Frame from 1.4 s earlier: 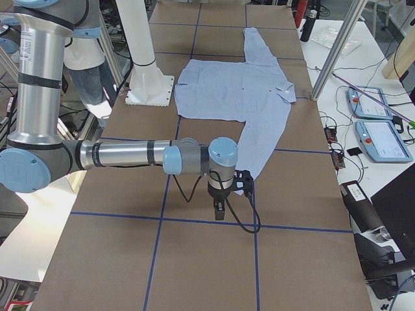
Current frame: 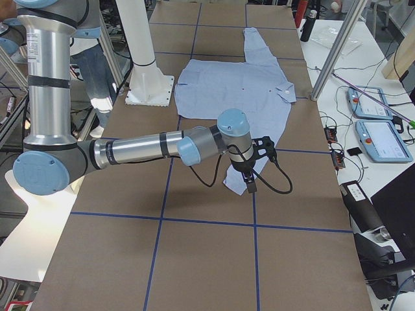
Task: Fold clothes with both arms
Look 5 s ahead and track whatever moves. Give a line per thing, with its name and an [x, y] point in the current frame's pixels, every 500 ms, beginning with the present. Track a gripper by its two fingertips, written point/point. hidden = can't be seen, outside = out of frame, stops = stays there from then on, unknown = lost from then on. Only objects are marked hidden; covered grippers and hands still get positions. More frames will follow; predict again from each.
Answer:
light blue long-sleeved shirt: [240, 98] [240, 98] [240, 98] [240, 98] [240, 98] [240, 98] [240, 97] [240, 96] [239, 95] [239, 92] [238, 90]
robot's right gripper: [245, 170]/[252, 190] [244, 158]/[247, 176] [237, 162]/[235, 180] [235, 169]/[232, 186] [231, 175]/[230, 187] [230, 176]/[229, 187] [230, 179]/[229, 185] [231, 177]/[231, 178] [246, 142]/[246, 142] [258, 98]/[258, 99] [259, 79]/[259, 80]

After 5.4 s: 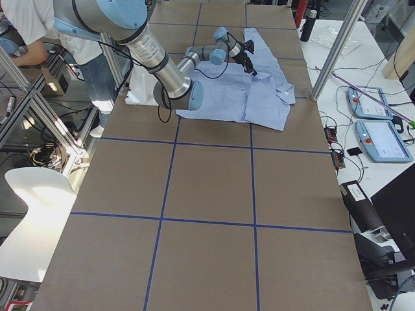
robot's left gripper: outside outside outside outside outside outside/[246, 2] [247, 12]/[246, 17] [248, 23]/[247, 26] [247, 28]/[247, 31] [246, 29]/[246, 32] [246, 31]/[246, 31]
robot's right gripper: [254, 72]/[254, 72] [253, 69]/[253, 69] [252, 58]/[252, 63] [255, 52]/[254, 61] [264, 62]/[266, 72] [266, 92]/[272, 104] [258, 114]/[266, 128] stops

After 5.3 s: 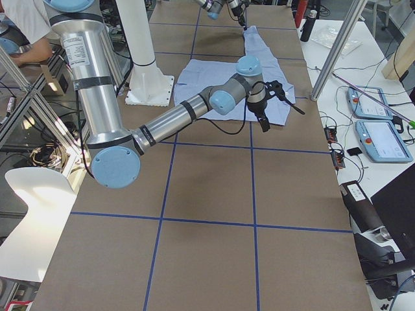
robot's left gripper: [246, 31]/[246, 31] [251, 31]/[251, 31] [258, 29]/[258, 29] [257, 54]/[257, 54] [257, 68]/[257, 68] [253, 77]/[253, 77] [243, 87]/[243, 87] [237, 89]/[237, 92] [233, 78]/[232, 83] [228, 61]/[223, 65] [219, 44]/[215, 47]
robot's right gripper: [258, 116]/[265, 131] [258, 116]/[265, 131] [258, 116]/[265, 131] [258, 116]/[265, 131] [258, 116]/[265, 131] [258, 116]/[265, 131] [258, 116]/[265, 131] [258, 116]/[265, 131] [256, 106]/[260, 122] [232, 90]/[231, 103] [204, 90]/[202, 103]

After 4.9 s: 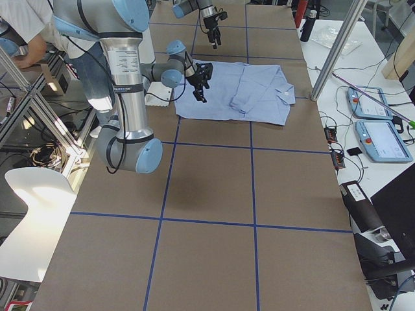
robot's left gripper: [220, 46]/[216, 50] [210, 46]/[207, 49] [203, 52]/[201, 57] [198, 57]/[197, 61] [197, 59]/[196, 62] [195, 60]/[193, 63] stops
robot's right gripper: [208, 89]/[206, 102] [198, 92]/[195, 104] [198, 92]/[195, 105] [198, 92]/[195, 105] [198, 92]/[195, 105] [198, 93]/[195, 105] [198, 93]/[195, 105] [198, 93]/[195, 105] [198, 93]/[195, 105] [197, 93]/[195, 106] [192, 95]/[189, 108]

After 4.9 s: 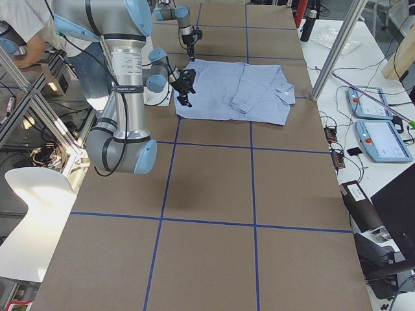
light blue long-sleeved shirt: [234, 92] [234, 92] [234, 92] [234, 92] [232, 90] [230, 86] [227, 83] [218, 81] [222, 85] [228, 87] [233, 88]
robot's left gripper: [194, 62]/[194, 62] [194, 62]/[194, 62] [194, 62]/[194, 62] [194, 62]/[194, 62] [194, 62]/[194, 62] [192, 57]/[192, 57] [183, 36]/[183, 36] [183, 26]/[183, 26] [209, 37]/[209, 37] [224, 33]/[224, 33] [239, 49]/[239, 49]
robot's right gripper: [194, 94]/[191, 107] [186, 104]/[182, 114] [182, 111]/[180, 116] [180, 113]/[179, 117] [179, 115]/[179, 117] [184, 109]/[184, 109] [178, 90]/[178, 90] [177, 84]/[177, 84] [201, 81]/[201, 81] [228, 82]/[228, 83] [245, 92]/[245, 92]

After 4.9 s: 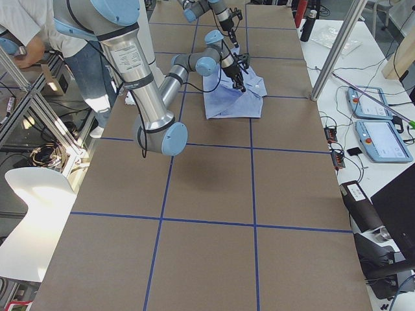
robot's left gripper: [237, 46]/[237, 47] [239, 52]/[239, 52] [244, 51]/[244, 51] [247, 55]/[247, 55] [247, 56]/[247, 56] [247, 56]/[247, 56] [247, 56]/[247, 56] [247, 55]/[246, 57] [246, 51]/[243, 56] [233, 47]/[229, 52] [218, 55]/[215, 59]
robot's right gripper: [244, 91]/[244, 91] [245, 94]/[245, 94] [249, 99]/[249, 99] [253, 103]/[253, 103] [254, 106]/[254, 106] [255, 109]/[255, 109] [255, 110]/[255, 110] [255, 109]/[256, 112] [256, 100]/[259, 111] [253, 97]/[256, 108] [253, 96]/[256, 108]

